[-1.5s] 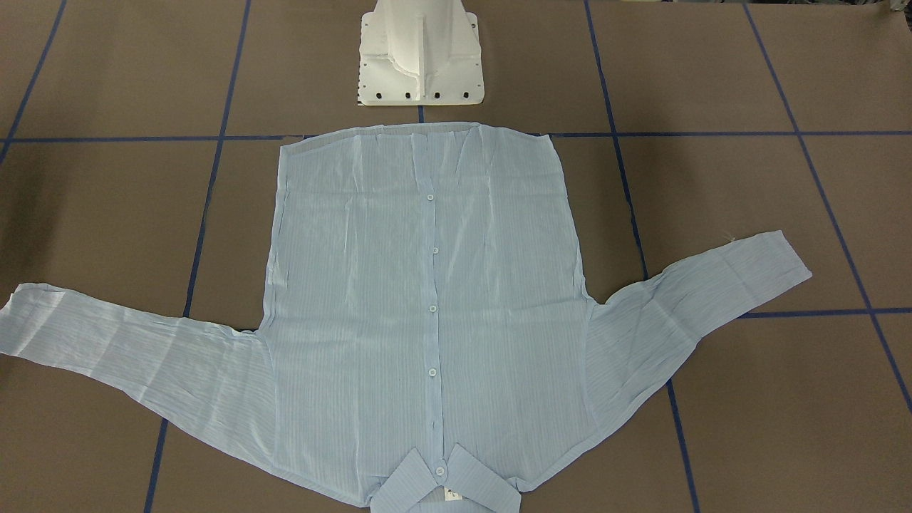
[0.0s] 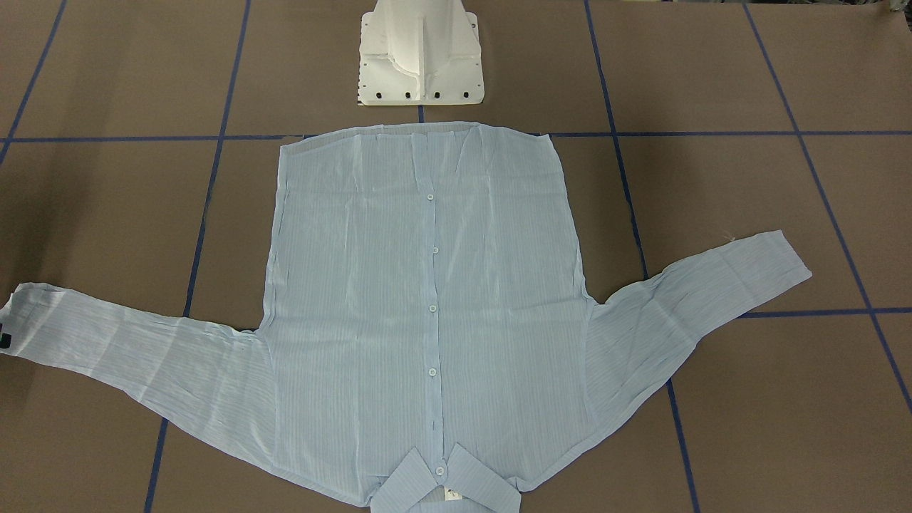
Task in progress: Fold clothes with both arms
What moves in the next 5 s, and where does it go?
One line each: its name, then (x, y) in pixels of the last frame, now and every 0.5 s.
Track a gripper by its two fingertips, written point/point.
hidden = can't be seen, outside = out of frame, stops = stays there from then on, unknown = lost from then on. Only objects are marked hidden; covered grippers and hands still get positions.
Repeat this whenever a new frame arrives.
light blue button-up shirt: (425, 323) (425, 323) (425, 323) (425, 323) (426, 323) (432, 323) (443, 322) (451, 321) (456, 320) stops
robot's right gripper: (9, 343)/outside (8, 342)/outside (7, 340)/outside outside (10, 341)/(10, 341) (87, 331)/(87, 331) (216, 336)/(216, 336) (358, 362)/(357, 362) (470, 351)/(470, 351) (508, 348)/(507, 348) (512, 346)/(510, 346)

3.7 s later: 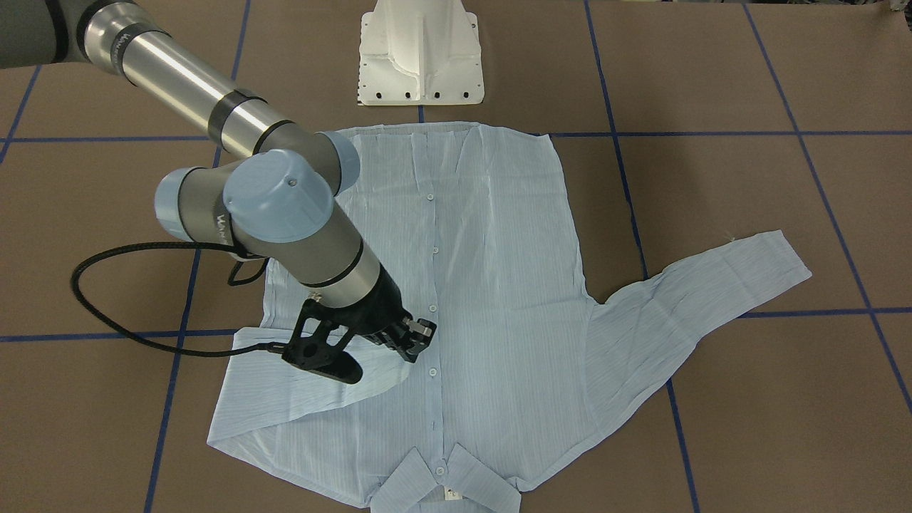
robot's left gripper: outside outside outside outside outside outside/(873, 244) (847, 270)/(806, 267) (826, 277)/(789, 276) (818, 277)/(785, 276) (811, 276)/(784, 275) (792, 275)/(791, 275)
robot's right gripper: (413, 357)/(412, 357) (491, 350)/(491, 350) (509, 348)/(509, 348) (521, 341)/(511, 338) (550, 323)/(504, 312) (491, 317)/(443, 306) (423, 320)/(378, 305) (400, 314)/(356, 300) stops

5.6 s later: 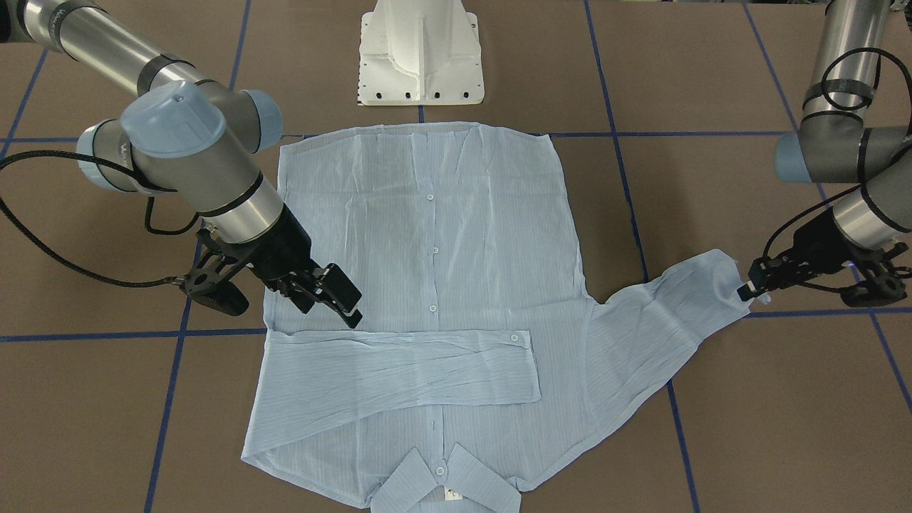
light blue button-up shirt: (453, 318) (442, 318) (435, 317) stops
robot's left gripper: (740, 296)/(740, 296) (585, 312)/(584, 312) (463, 333)/(462, 333) (398, 326)/(398, 327) (377, 316)/(376, 316) (374, 309)/(342, 314) (403, 285)/(359, 292) (480, 252)/(443, 256) (527, 242)/(493, 244) (535, 245)/(500, 248) (536, 246)/(500, 249)
robot's right gripper: (356, 323)/(312, 310) (305, 333)/(261, 320) (289, 333)/(246, 321) (285, 334)/(243, 322) (277, 335)/(235, 322) (263, 336)/(221, 323) (269, 295)/(231, 283) (271, 222)/(236, 208) (300, 181)/(268, 166) (306, 168)/(275, 153) (305, 161)/(278, 147)

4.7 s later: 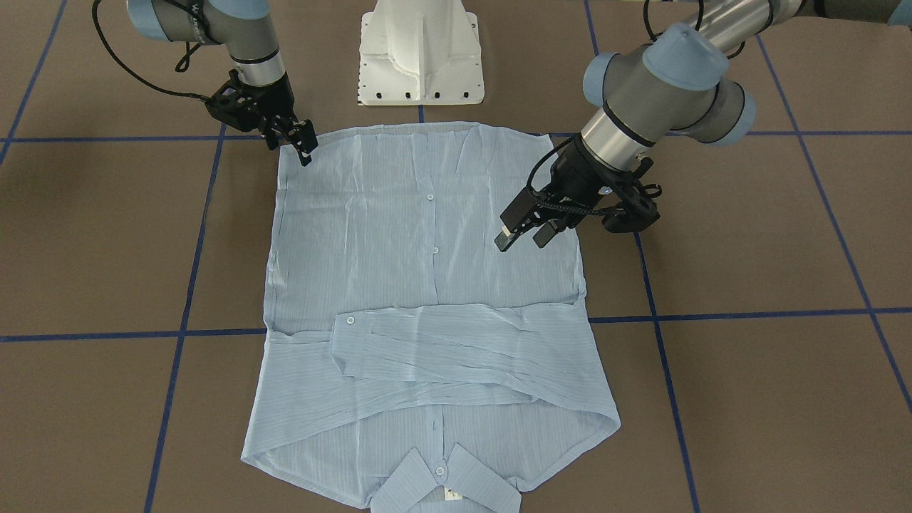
robot's left gripper: (535, 246)/(500, 248) (536, 246)/(501, 249) (538, 249)/(503, 252) (540, 250)/(506, 253) (545, 248)/(511, 251) (579, 193)/(545, 194) (585, 154)/(554, 158) (570, 140)/(538, 148) (561, 138)/(534, 147) (553, 140)/(539, 145) (551, 138)/(540, 142)
robot's right gripper: (307, 165)/(277, 151) (303, 159)/(278, 147) (301, 159)/(278, 148) (297, 158)/(282, 151) (291, 154)/(291, 154) (295, 145)/(295, 145) (298, 141)/(297, 141) stops

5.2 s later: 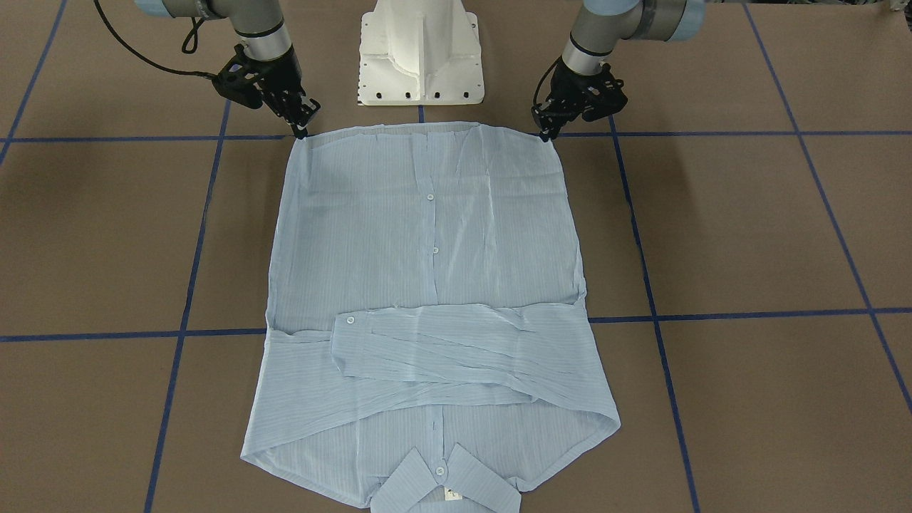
light blue button-up shirt: (430, 316) (430, 313) (430, 310) (430, 310) (429, 312) (429, 313) (430, 327) (430, 345) (431, 356) stops
robot's left gripper: (550, 139)/(541, 142) (545, 139)/(545, 139) (538, 121)/(537, 121) (536, 76)/(536, 76) (543, 92)/(543, 92) (567, 127)/(567, 127) (597, 199)/(597, 199) (598, 294)/(598, 294) (614, 365)/(614, 365) (618, 392)/(618, 392) (617, 399)/(617, 399)
robot's right gripper: (303, 139)/(303, 138) (303, 138)/(303, 138) (297, 120)/(297, 120) (283, 92)/(283, 92) (277, 108)/(276, 108) (265, 148)/(265, 148) (256, 222)/(256, 222) (250, 317)/(249, 317) (249, 378)/(248, 378) (245, 404)/(245, 404) (246, 410)/(245, 410)

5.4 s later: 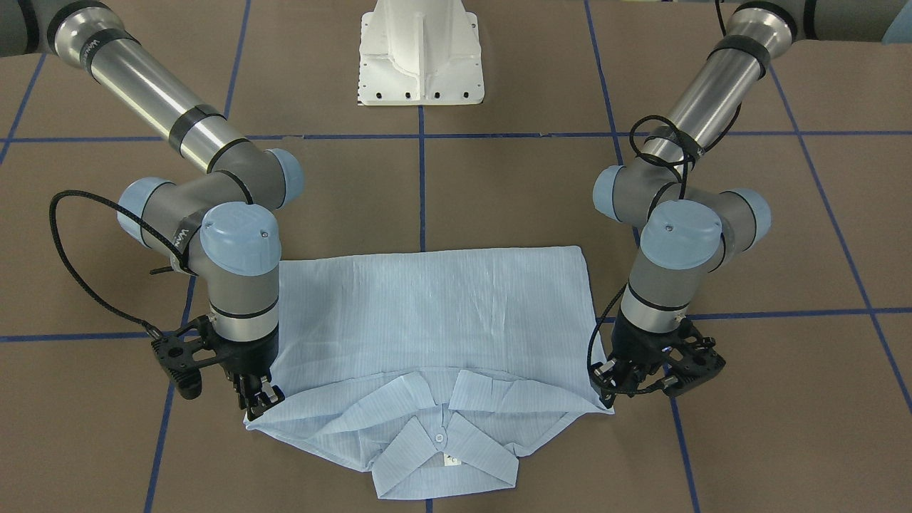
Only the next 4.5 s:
light blue button-up shirt: (432, 361) (432, 361) (432, 361) (432, 361) (432, 361) (432, 361) (404, 323) (380, 283) (360, 248) (340, 213)
robot's left gripper: (626, 395)/(607, 404) (632, 388)/(610, 398) (637, 381)/(615, 390) (640, 380)/(618, 390) (643, 379)/(621, 389) (643, 379)/(621, 389) (636, 377)/(614, 385) (611, 341)/(589, 346) (582, 302)/(561, 306) (554, 247)/(534, 252)
robot's right gripper: (254, 415)/(249, 409) (274, 371)/(243, 342) (274, 286)/(242, 262) (276, 285)/(247, 260) (273, 290)/(257, 274) (273, 276)/(273, 276) (256, 214)/(256, 214) (253, 105)/(253, 105) (265, 41)/(265, 41) (284, 61)/(267, 49)

